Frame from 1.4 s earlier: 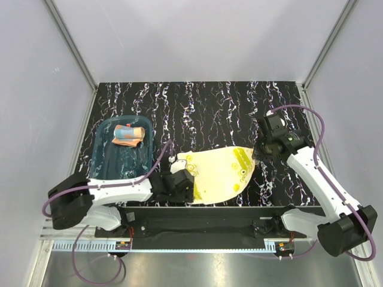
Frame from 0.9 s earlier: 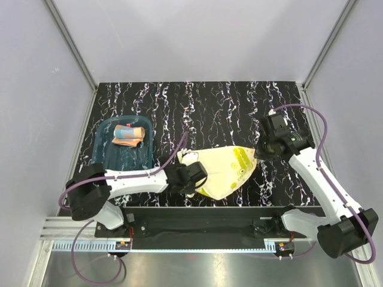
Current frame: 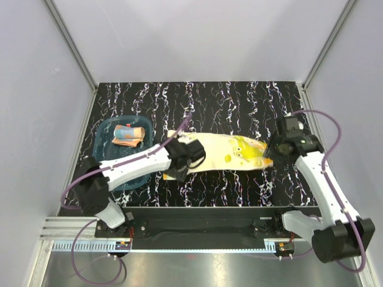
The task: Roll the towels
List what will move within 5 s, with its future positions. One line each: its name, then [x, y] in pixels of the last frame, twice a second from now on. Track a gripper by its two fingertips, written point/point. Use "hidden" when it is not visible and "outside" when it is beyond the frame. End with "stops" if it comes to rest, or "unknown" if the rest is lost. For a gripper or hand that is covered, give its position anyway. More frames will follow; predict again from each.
translucent blue bin: [123, 152] [122, 152] [122, 152] [118, 152] [114, 151] stops
robot's left gripper: [157, 168]/[174, 175] [167, 173]/[184, 177] [169, 161]/[184, 161] [157, 155]/[170, 153] [150, 158]/[163, 155] [155, 169]/[167, 168] [159, 172]/[167, 170] [165, 169]/[165, 169] [163, 169]/[163, 169] stops
robot's right gripper: [265, 156]/[273, 160] [258, 150]/[271, 156] [245, 152]/[254, 157] [244, 156]/[253, 161] [244, 154]/[253, 159] [244, 153]/[253, 158] [245, 154]/[254, 158] [252, 155]/[261, 160] [268, 169]/[273, 177] stops

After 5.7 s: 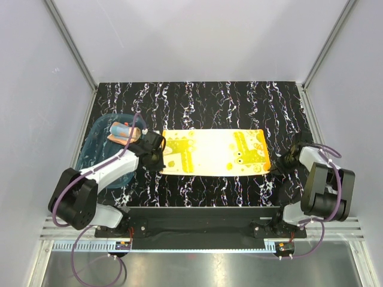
yellow crocodile towel: [215, 152] [213, 161] [213, 164] [213, 161] [214, 159] stops
robot's left gripper: [162, 169]/[162, 169] [160, 175]/[160, 175] [157, 179]/[157, 179] [158, 164]/[158, 164] [156, 158]/[156, 158] [157, 157]/[157, 157] [150, 150]/[158, 147] [151, 146]/[157, 144] [164, 159]/[169, 158] [165, 164]/[168, 164] [165, 164]/[167, 163]
robot's right gripper: [270, 171]/[270, 171] [272, 168]/[272, 168] [271, 175]/[271, 175] [272, 163]/[272, 163] [273, 154]/[273, 154] [270, 154]/[270, 154] [266, 136]/[273, 149] [269, 129]/[275, 138] [263, 159]/[263, 159] [267, 164]/[268, 165] [242, 157]/[242, 157]

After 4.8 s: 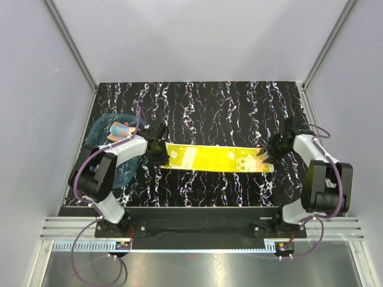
yellow crocodile towel: [217, 158] [215, 158] [214, 158] [214, 158] [213, 158] [212, 157] [211, 157] [212, 157] [211, 157] [208, 158] [208, 158]
robot's left gripper: [165, 164]/[168, 164] [164, 164]/[166, 163] [161, 163]/[164, 162] [160, 162]/[162, 162] [160, 162]/[162, 162] [159, 162]/[161, 161] [159, 162]/[160, 161] [159, 162]/[160, 162] [158, 162]/[160, 162] [145, 153]/[158, 149] [129, 156]/[144, 153]
robot's right gripper: [258, 155]/[263, 161] [232, 165]/[232, 165] [242, 172]/[242, 172] [259, 175]/[259, 175] [252, 171]/[252, 171] [261, 173]/[261, 173] [256, 161]/[256, 161] [258, 168]/[258, 168] [262, 166]/[262, 166] [263, 148]/[270, 155] [262, 166]/[269, 173]

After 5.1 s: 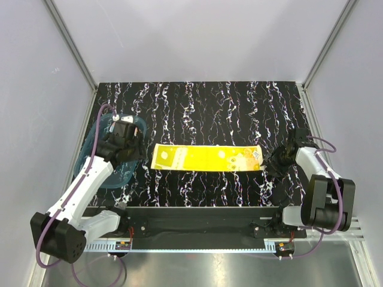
yellow crocodile towel: [208, 158] [208, 158] [208, 158] [217, 158] [211, 158] [203, 158] [197, 158] stops
robot's left gripper: [129, 156]/[144, 154] [128, 156]/[143, 154] [128, 156]/[143, 154] [128, 156]/[143, 154] [128, 155]/[142, 154] [127, 155]/[141, 153] [126, 155]/[140, 153] [126, 155]/[140, 153] [126, 155]/[140, 153] [127, 156]/[140, 154] [161, 158]/[174, 159]
robot's right gripper: [262, 165]/[268, 173] [259, 167]/[265, 174] [260, 168]/[262, 170] [271, 166]/[271, 166] [261, 149]/[261, 149] [224, 143]/[224, 143] [202, 147]/[202, 147] [195, 149]/[195, 149] [183, 162]/[185, 161] [171, 153]/[184, 149] [218, 154]/[234, 154]

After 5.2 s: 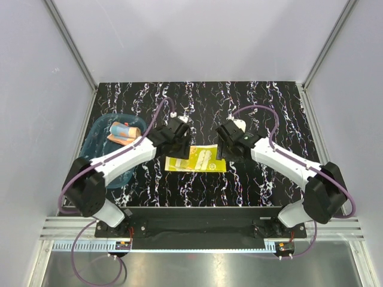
robot's left gripper: [176, 154]/[187, 156] [176, 163]/[186, 164] [170, 159]/[180, 160] [165, 153]/[174, 155] [171, 153]/[181, 155] [181, 168]/[190, 172] [198, 175]/[206, 183] [204, 177]/[211, 185] [202, 172]/[209, 179] [206, 178]/[206, 178] [208, 185]/[208, 185]
robot's right gripper: [220, 158]/[233, 159] [218, 151]/[218, 151] [218, 158]/[218, 158] [216, 162]/[218, 163] [217, 163]/[217, 163] [218, 162]/[218, 162] [225, 147]/[239, 151] [235, 157]/[249, 161] [236, 158]/[250, 162] [226, 160]/[239, 165] [212, 168]/[223, 175]

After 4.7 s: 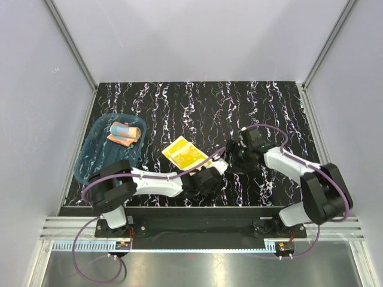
yellow crocodile towel: [192, 161] [193, 163] [195, 167] [198, 171] [200, 175] [195, 175] [195, 174] [195, 172] [193, 170] [191, 168] [190, 167]
robot's left gripper: [206, 183]/[206, 183] [208, 183]/[208, 183] [208, 184]/[208, 184] [212, 189]/[212, 189] [211, 189]/[211, 189] [202, 188]/[202, 188] [200, 188]/[201, 187] [191, 184]/[200, 181] [196, 177]/[207, 182] [199, 182]/[209, 188] [196, 181]/[206, 188]
robot's right gripper: [216, 165]/[228, 171] [212, 170]/[222, 176] [218, 174]/[218, 174] [223, 162]/[232, 165] [229, 154]/[238, 157] [221, 170]/[222, 170] [208, 179]/[209, 179] [208, 179]/[208, 179] [208, 178]/[208, 178] [207, 175]/[207, 175] [206, 173]/[206, 173]

